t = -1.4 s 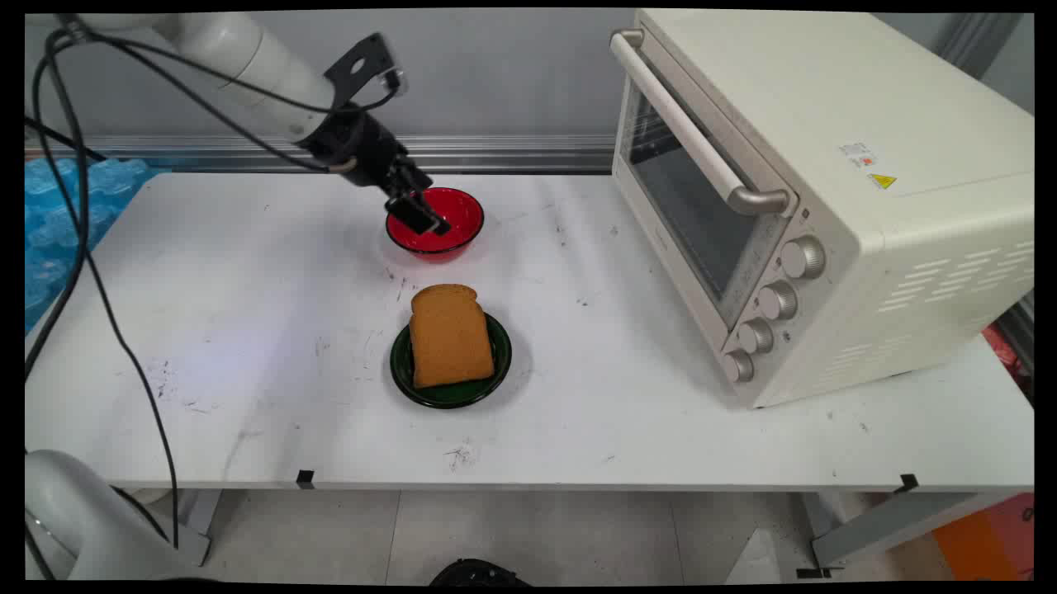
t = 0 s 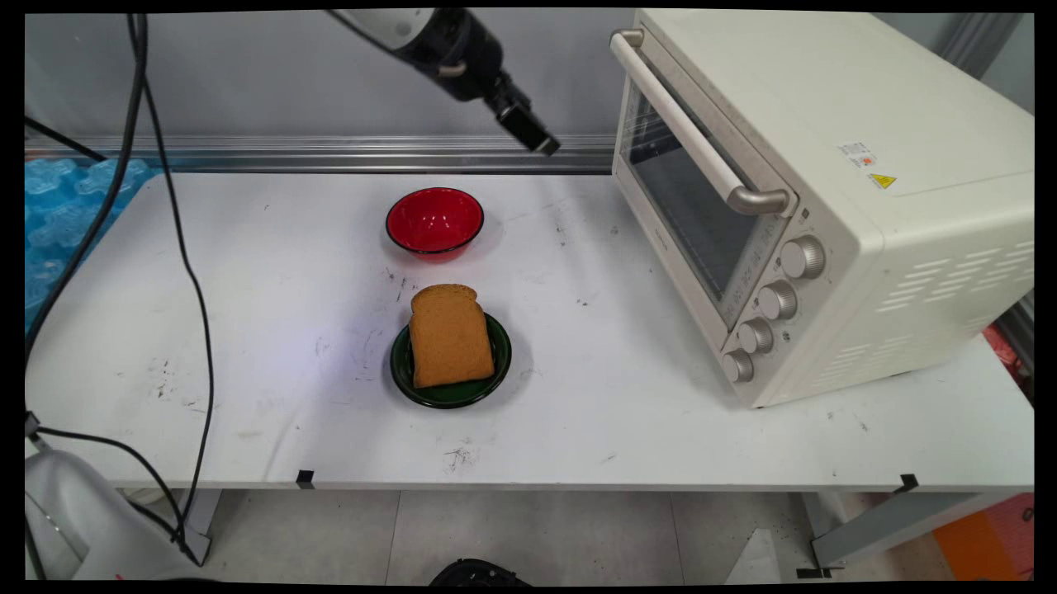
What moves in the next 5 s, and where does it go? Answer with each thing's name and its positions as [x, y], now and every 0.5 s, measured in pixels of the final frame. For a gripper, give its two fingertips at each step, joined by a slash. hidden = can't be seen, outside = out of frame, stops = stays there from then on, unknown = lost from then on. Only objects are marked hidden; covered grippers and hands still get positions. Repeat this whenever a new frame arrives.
toaster oven door: [695, 177] [695, 177] [695, 177] [695, 177] [695, 177] [695, 177] [694, 177] [691, 178] [685, 180] [675, 185] [660, 192]
black robot gripper: [548, 155]/[557, 145] [592, 124]/[600, 114] [626, 91]/[635, 80] [649, 66]/[659, 54] [663, 73]/[674, 61] [674, 85]/[685, 73] [677, 97]/[689, 85] [671, 106]/[683, 96] [661, 117]/[673, 107] [645, 127]/[656, 117] [624, 143]/[635, 133]

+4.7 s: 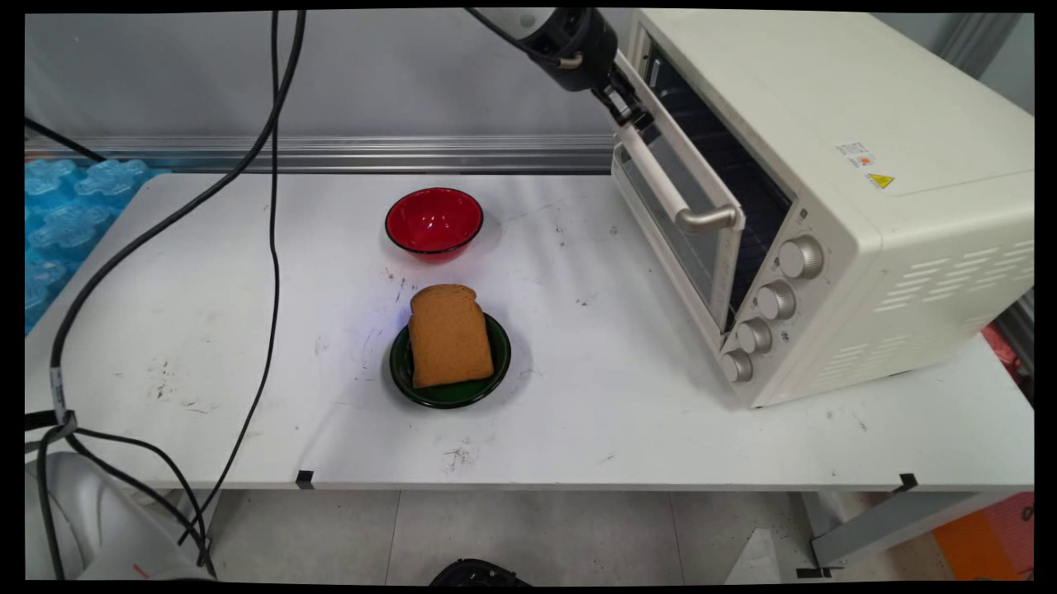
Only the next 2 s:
toaster oven door: [672, 186] [654, 194] [635, 204] [620, 212] [609, 223]
black robot gripper: [639, 130]/[651, 120] [616, 149]/[627, 139] [596, 165]/[608, 155] [577, 183]/[588, 173] [554, 201]/[564, 191]

